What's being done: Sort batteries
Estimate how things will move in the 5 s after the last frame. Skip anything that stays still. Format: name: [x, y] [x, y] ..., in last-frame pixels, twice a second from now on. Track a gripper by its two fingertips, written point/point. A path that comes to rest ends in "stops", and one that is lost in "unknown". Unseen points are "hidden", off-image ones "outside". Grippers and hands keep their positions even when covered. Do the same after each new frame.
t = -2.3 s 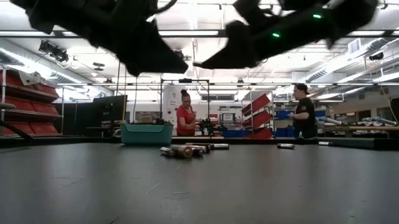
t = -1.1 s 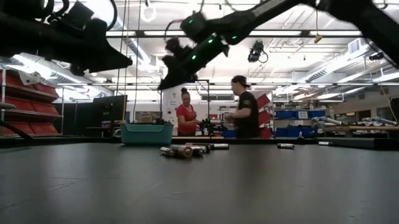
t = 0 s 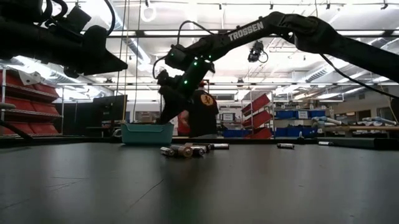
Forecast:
black and silver battery: [194, 151] [194, 151] [194, 151] [194, 151] [194, 151] [194, 151] [194, 151] [194, 151] [189, 134] [179, 109] [167, 103]
left gripper: [127, 68]/[127, 65] [130, 67]/[132, 61] [128, 78]/[131, 71] [127, 94]/[131, 88] [140, 95]/[145, 89] [144, 94]/[148, 89] [144, 94]/[148, 89] [144, 94]/[148, 89] [144, 90]/[148, 84] [141, 76]/[144, 70] [126, 54]/[128, 51]
right gripper: [162, 126]/[158, 124] [171, 71]/[167, 67] [172, 88]/[168, 84] [185, 126]/[179, 120] [200, 141]/[195, 135] [200, 133]/[194, 129] [198, 139]/[193, 135] [196, 151]/[193, 144] [192, 138]/[190, 132] [184, 112]/[181, 108] [170, 103]/[168, 101]

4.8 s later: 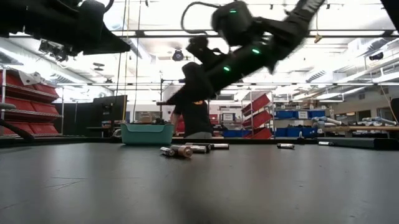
black and silver battery: [165, 103] [171, 101] [159, 128] hidden hidden hidden hidden hidden hidden hidden hidden
copper and black battery: [181, 151] [181, 151] [181, 151] [181, 151] [181, 151] [181, 151] [181, 151] [181, 151] [181, 151] [180, 149] [181, 141]
black and silver battery: [167, 152] [167, 152] [167, 152] [167, 152] [167, 152] [167, 152] [167, 152] [167, 152] [163, 152] [133, 153] [71, 157]
left gripper: [128, 50]/[130, 47] [123, 60]/[125, 58] [123, 63]/[124, 60] [123, 63]/[125, 60] [123, 63]/[125, 60] [138, 80]/[140, 75] [160, 116]/[165, 111] [178, 143]/[189, 137] [177, 155]/[188, 150] [182, 155]/[189, 150] [181, 147]/[188, 142]
right gripper: [168, 105]/[166, 102] [173, 101]/[171, 99] [161, 128]/[159, 126] [160, 103]/[156, 100] [159, 78]/[154, 75] [200, 87]/[195, 83] [229, 88]/[225, 83] [245, 91]/[240, 85] [250, 88]/[246, 82] stops

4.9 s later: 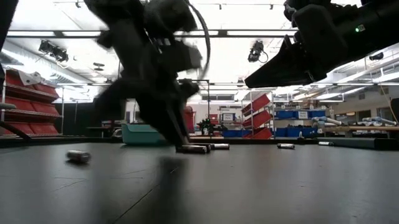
black and silver battery: [79, 156] [39, 159] [80, 156] [120, 154] [148, 152] [167, 151] [183, 150] [208, 149] stops
copper and black battery: [198, 147] [198, 147] [198, 147] [198, 147] [198, 147] [198, 147] [199, 147] [201, 147] [203, 147] [206, 146] [207, 146]
left gripper: [181, 147]/[188, 142] outside outside outside [92, 110]/[105, 106] [150, 122]/[160, 119] [159, 149]/[171, 146] [161, 151]/[173, 147] [168, 152]/[180, 148] [176, 152]/[186, 148] [180, 152]/[188, 149]
right gripper: [249, 88]/[244, 81] [249, 91]/[244, 85] [244, 80]/[240, 71] [251, 71]/[247, 58] [254, 77]/[252, 68] [268, 91]/[264, 84] [273, 86]/[270, 78] [274, 89]/[271, 78] [267, 90]/[263, 78] [260, 92]/[256, 77] [256, 93]/[251, 77]

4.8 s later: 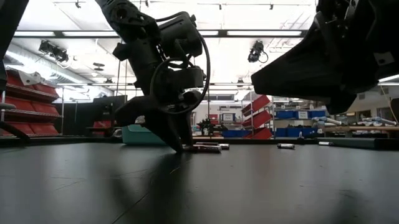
black and silver battery: [189, 149] [185, 149] [177, 147] [171, 146] [178, 146] [185, 147] [190, 147] [189, 147] [189, 147] [189, 147] [178, 124]
black and silver battery: hidden hidden hidden hidden hidden hidden [204, 147] [207, 148] [212, 148] [217, 148] [218, 148]
left gripper: [180, 152]/[190, 149] [181, 152]/[186, 150] [177, 141]/[181, 139] [175, 133]/[179, 130] [183, 134]/[187, 130] [191, 134]/[194, 131] [195, 138]/[194, 135] [193, 143]/[188, 142] [193, 146]/[189, 145] [194, 149]/[189, 148] [180, 126]/[181, 123]
right gripper: [256, 93]/[251, 77] [256, 93]/[249, 77] [253, 93]/[247, 78] [251, 94]/[246, 80] [251, 97]/[246, 83] [251, 99]/[246, 87] [251, 101]/[246, 90] [252, 101]/[246, 90] [254, 99]/[248, 89] [255, 97]/[250, 87] [258, 96]/[252, 84]

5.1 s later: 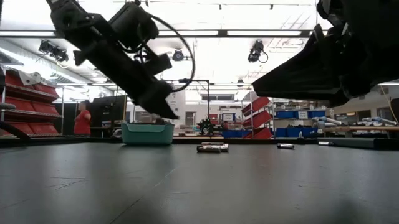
black and silver battery: [209, 149] [209, 149] [209, 149] [209, 149] [209, 149] [209, 149] [209, 149] [209, 149] [208, 149] [204, 149] [197, 135]
black and silver battery: [175, 118] [161, 115] [152, 125] hidden hidden hidden hidden hidden hidden hidden hidden
left gripper: [176, 119]/[179, 117] [162, 116]/[164, 114] [154, 126]/[151, 125] [161, 124]/[156, 122] [176, 125]/[174, 123] [191, 129]/[194, 125] [201, 133]/[207, 129] [203, 139]/[209, 134] [206, 147]/[212, 142] [206, 154]/[211, 150] [198, 138]/[202, 134]
right gripper: [258, 96]/[252, 83] [258, 97]/[253, 85] [256, 99]/[252, 88] [256, 97]/[251, 86] [258, 101]/[253, 89] [262, 105]/[257, 95] [266, 105]/[261, 94] [270, 96]/[266, 85] [273, 89]/[270, 77] [272, 88]/[269, 74] [272, 87]/[269, 74]

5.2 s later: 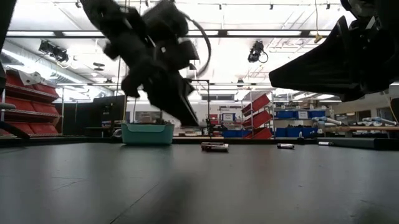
black and silver battery: [193, 126] [178, 122] [163, 118] [150, 115] hidden hidden hidden hidden hidden hidden hidden
black and silver battery: [218, 148] [218, 148] [218, 148] [218, 148] [218, 148] [218, 148] [218, 148] [218, 148] [218, 148] [214, 148] [196, 148]
left gripper: [195, 127]/[198, 124] [180, 123]/[181, 120] [165, 118]/[164, 117] [154, 116]/[151, 114] [161, 118]/[159, 117] [174, 115]/[176, 112] [192, 104]/[195, 100] [207, 120]/[212, 115] [221, 154]/[228, 148] [221, 152]/[226, 148] [214, 135]/[218, 132]
right gripper: [272, 86]/[269, 73] [255, 87]/[252, 75] [238, 87]/[234, 77] [224, 88]/[221, 78] [225, 87]/[222, 77] [248, 87]/[244, 78] [269, 81]/[265, 73] [275, 84]/[271, 78] [273, 95]/[269, 89] [273, 92]/[270, 86] [273, 91]/[270, 85]

